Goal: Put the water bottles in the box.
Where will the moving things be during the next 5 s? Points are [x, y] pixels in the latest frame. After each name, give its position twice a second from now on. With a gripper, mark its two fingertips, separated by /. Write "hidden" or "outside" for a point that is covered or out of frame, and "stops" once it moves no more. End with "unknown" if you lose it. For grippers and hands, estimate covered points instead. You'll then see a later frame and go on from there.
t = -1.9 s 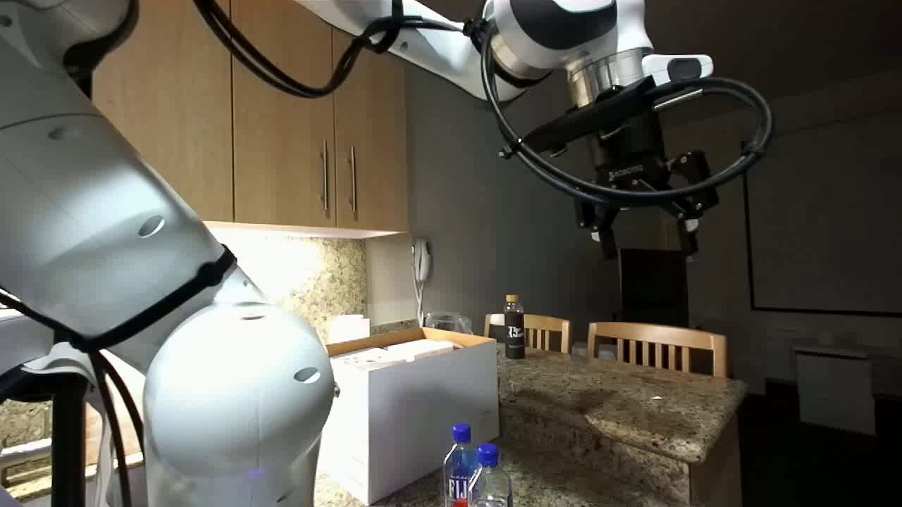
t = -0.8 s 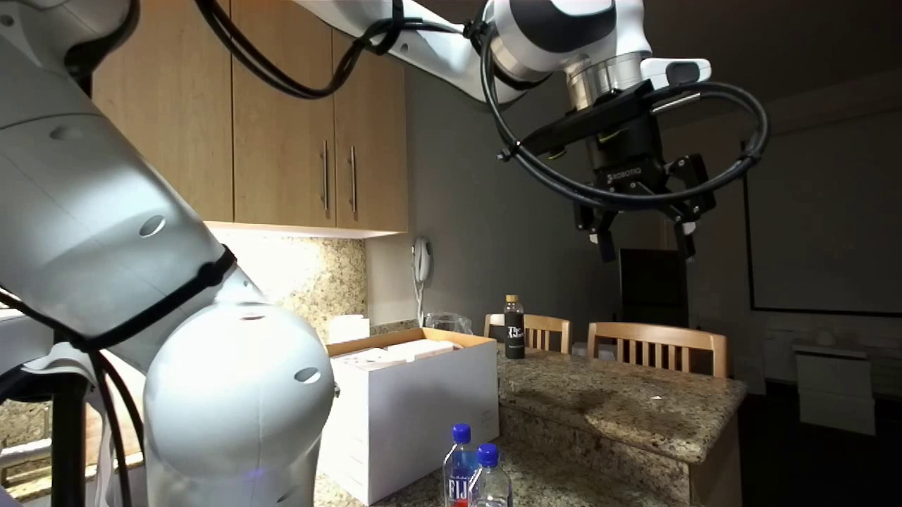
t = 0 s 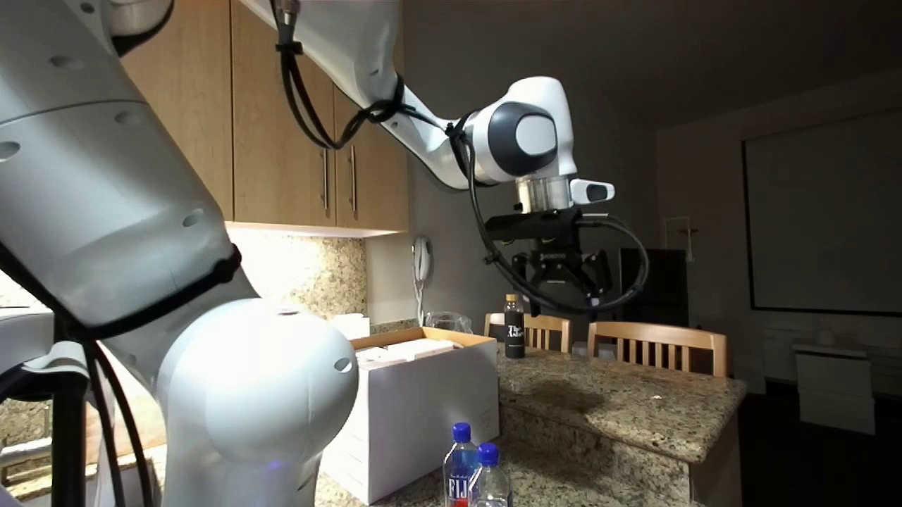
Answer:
clear water bottle with blue cap: [489, 504] [489, 504] [489, 504] [489, 504] [489, 504] [490, 504] [492, 502] [492, 499] [494, 477] [508, 404] [500, 341]
gripper: [592, 321]/[540, 317] [540, 381]/[491, 372] [521, 424]/[471, 410] [527, 425]/[478, 411] [525, 430]/[476, 415] [508, 475]/[461, 450] [502, 482]/[476, 467] [505, 468]/[487, 459] [507, 440]/[490, 434] [515, 358]/[500, 355] [502, 300]/[488, 301]

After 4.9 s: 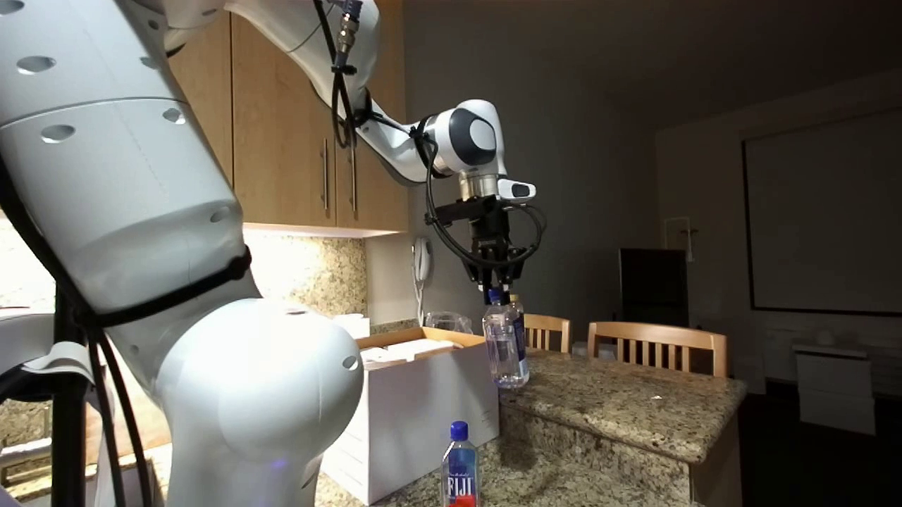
clear water bottle with blue cap: [505, 344] [468, 322] [436, 304] [432, 317] [448, 338] [458, 341] [458, 341] [458, 341] [458, 341] [458, 341] hidden
gripper: [506, 305]/[492, 305] [470, 284]/[457, 285] [436, 274]/[425, 275] [435, 291]/[423, 292] [455, 317]/[444, 317] [470, 315]/[453, 315] [474, 289]/[446, 289] [496, 260]/[466, 261] [501, 290]/[464, 289] [489, 390]/[446, 379] [491, 449]/[445, 436]

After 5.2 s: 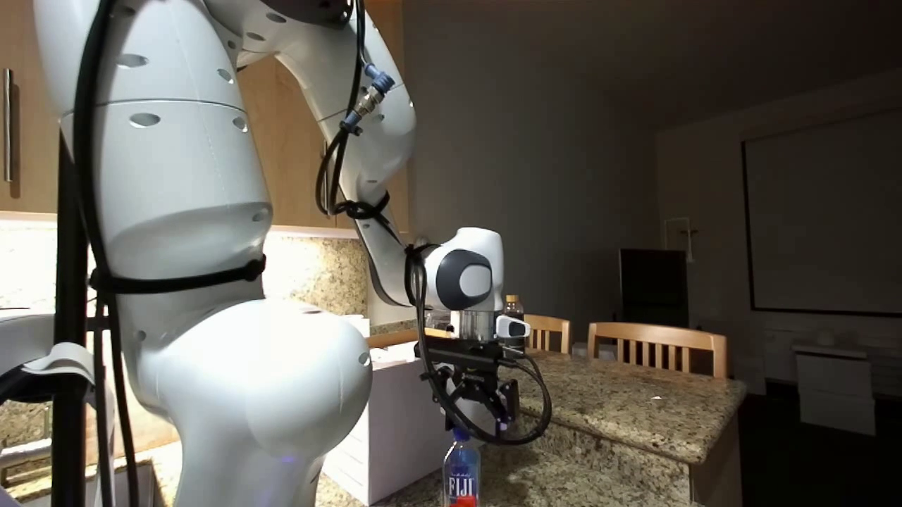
Fiji water bottle with red flower label: [459, 484] [459, 484] [454, 484] [454, 476] [469, 430] [479, 356] [467, 317] [451, 296] [431, 310] [411, 323] [404, 336]
gripper: [497, 443]/[452, 430] [479, 447]/[443, 435] [466, 445]/[448, 439] [462, 442]/[445, 437] [475, 390]/[458, 388] [486, 313]/[471, 313] [478, 263]/[464, 263] [449, 265]/[436, 266] [430, 276]/[418, 277] [418, 294]/[406, 294] [410, 311]/[398, 310]

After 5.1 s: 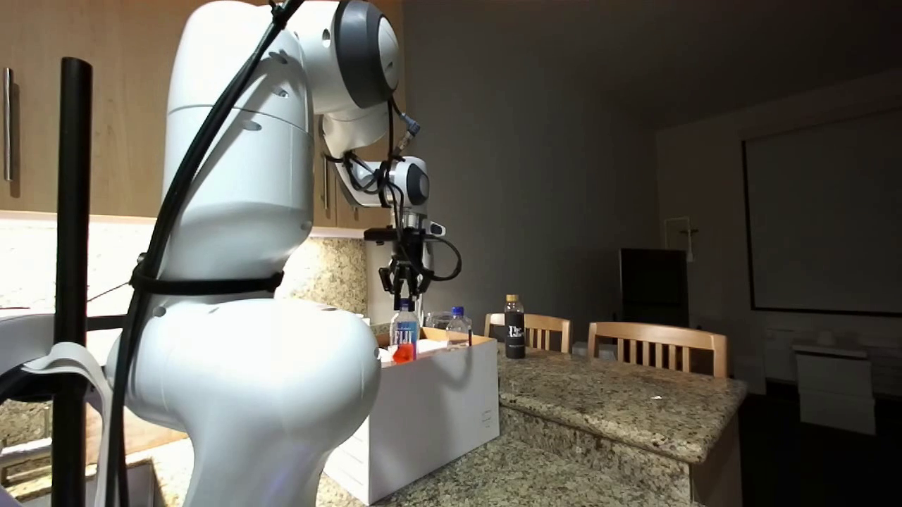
Fiji water bottle with red flower label: [403, 338] [420, 341] [432, 340] [436, 344] stops
gripper: [411, 311]/[399, 311] [428, 315]/[416, 314] [441, 312]/[429, 311] [443, 319]/[432, 318] [448, 322]/[429, 319] [451, 308]/[421, 305] [463, 273]/[431, 272] [510, 284]/[475, 283] [571, 349]/[526, 339] [572, 379]/[525, 365] [556, 369]/[512, 360]

